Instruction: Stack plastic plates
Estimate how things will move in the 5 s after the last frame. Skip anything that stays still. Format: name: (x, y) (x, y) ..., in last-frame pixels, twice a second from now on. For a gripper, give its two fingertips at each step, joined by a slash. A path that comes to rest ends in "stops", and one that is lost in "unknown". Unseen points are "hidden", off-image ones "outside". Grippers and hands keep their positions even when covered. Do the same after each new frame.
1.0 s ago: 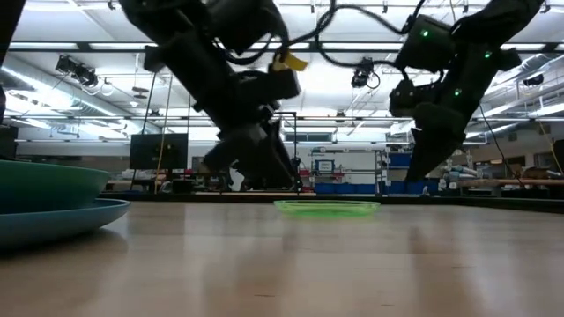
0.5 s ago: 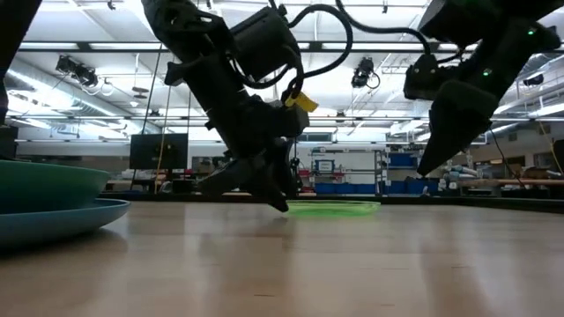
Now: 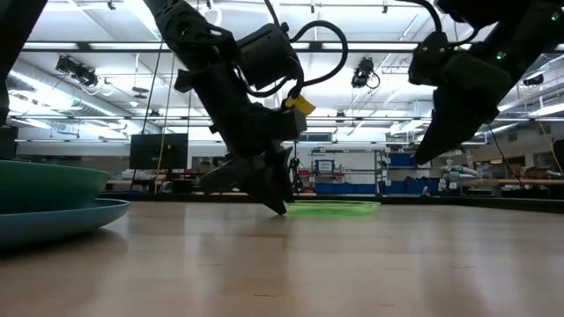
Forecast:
translucent green plastic plate: (327, 208) (295, 183) (263, 158) (217, 138) (115, 112) (13, 86) hidden (2, 144) (3, 150) (4, 155) hidden
robot's left gripper: (293, 203)/(285, 213) (289, 208)/(288, 209) (269, 172)/(269, 172) (214, 111)/(214, 111) (69, 73)/(69, 73) outside outside outside outside outside outside
robot's right gripper: (418, 159)/(419, 162) (424, 154)/(423, 157) (414, 149)/(414, 149) (381, 135)/(382, 134) (347, 112)/(348, 112) (337, 116)/(337, 117) (331, 122)/(331, 123) (331, 122)/(331, 123) (331, 122)/(331, 122) (330, 120)/(330, 122) (336, 128)/(336, 130)

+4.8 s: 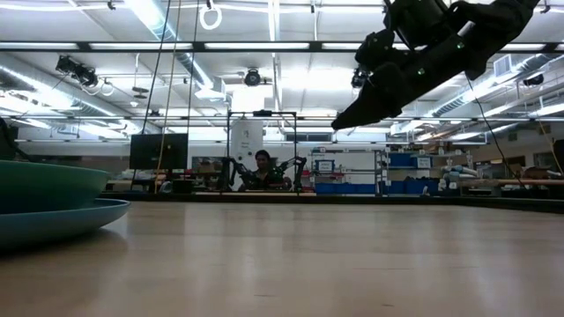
robot's left gripper: outside (6, 48)/outside (196, 40)/(196, 41) (272, 35)/(272, 35) (215, 42)/(215, 42) (159, 47)/(159, 47) (125, 53)/(125, 53) (99, 47)/(96, 45) stops
robot's right gripper: (333, 125)/(333, 126) (346, 101)/(343, 106) (371, 65)/(368, 73) (407, 56)/(401, 68) (423, 48)/(418, 61) (424, 62)/(420, 73) (423, 72)/(420, 84) stops

